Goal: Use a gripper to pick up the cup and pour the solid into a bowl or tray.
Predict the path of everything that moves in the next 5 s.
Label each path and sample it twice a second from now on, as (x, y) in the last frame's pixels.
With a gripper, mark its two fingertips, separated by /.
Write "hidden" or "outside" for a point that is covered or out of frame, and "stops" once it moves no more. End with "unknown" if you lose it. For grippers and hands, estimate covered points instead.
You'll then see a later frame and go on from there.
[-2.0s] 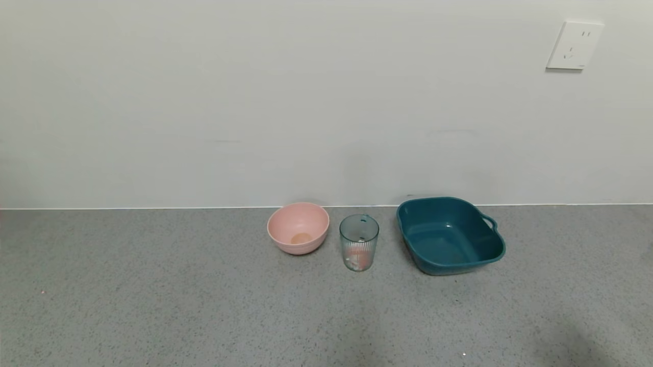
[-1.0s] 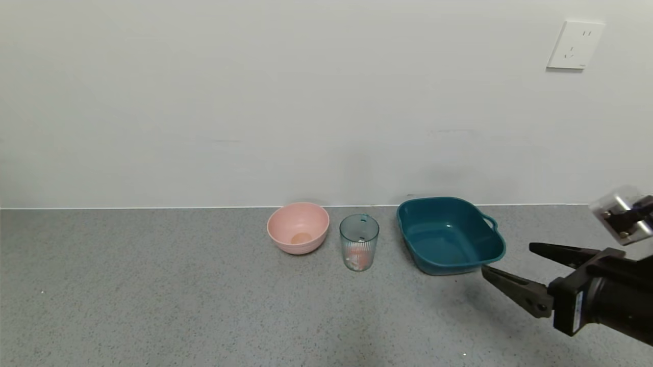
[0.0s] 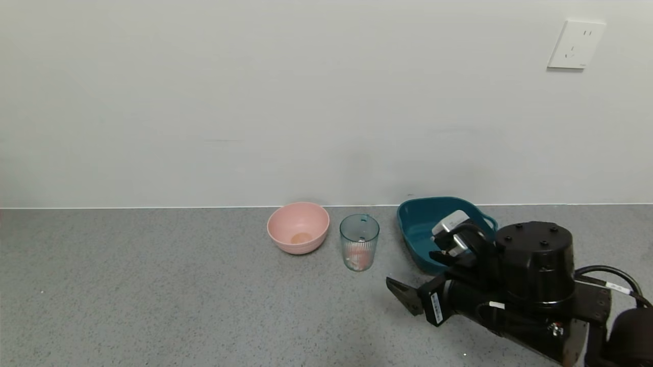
robot's right gripper: (398, 285)/(440, 258) (373, 266)/(414, 243) (363, 275)/(402, 252) (355, 265)/(393, 246) (347, 260)/(383, 244) (344, 261)/(379, 245) (342, 254)/(377, 238) (348, 251)/(377, 239) (350, 251)/(376, 240) stops

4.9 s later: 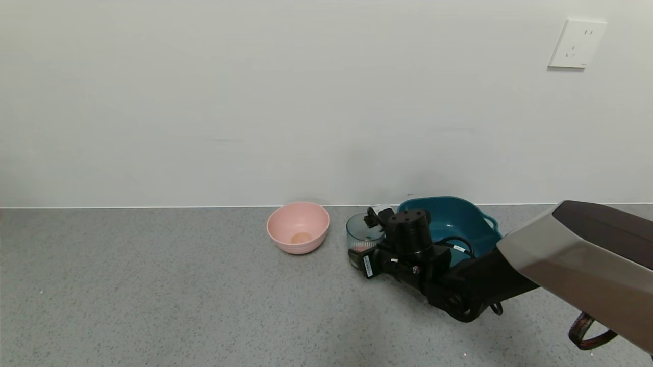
clear blue ribbed cup: (365, 242) (371, 237) (399, 221) (429, 204) (464, 207) (489, 201) (491, 201) (487, 204) (485, 228) (499, 203) (509, 197)
pink and white candy pieces: (364, 254) (370, 250) (395, 236) (421, 220) (460, 221) (488, 213) (494, 209) (495, 206) (491, 229) (502, 207) (509, 205)
robot's right gripper: (354, 250)/(381, 240) (358, 246)/(386, 236) (373, 233)/(403, 223) (409, 213)/(442, 206) (445, 222)/(479, 211) (478, 216)/(512, 197) (494, 208)/(526, 180) (490, 215)/(512, 184) (489, 245)/(503, 212) (497, 222)/(513, 190) (516, 211)/(523, 180)

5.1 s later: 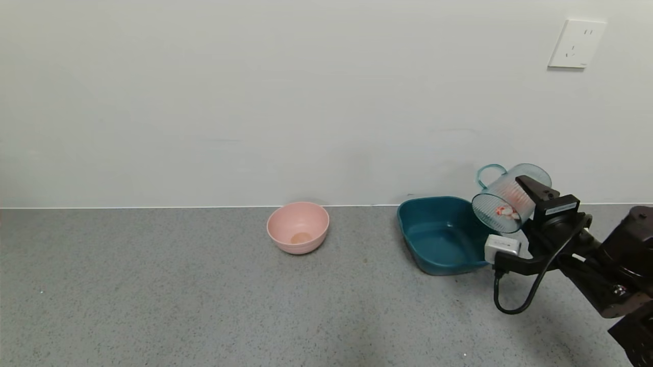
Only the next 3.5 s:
clear blue ribbed cup: (511, 197) (515, 196) (518, 190) (517, 182) (515, 181) (507, 181) (495, 189) (498, 196)
pink and white candy pieces: (511, 207) (494, 223) (452, 244) (444, 248) stops
robot's right gripper: (516, 211)/(520, 180) (522, 207)/(517, 180) (531, 203)/(519, 178) (531, 191)/(514, 169) (528, 191)/(511, 168) (513, 194)/(511, 166) (496, 204)/(513, 172) (494, 220)/(524, 190)

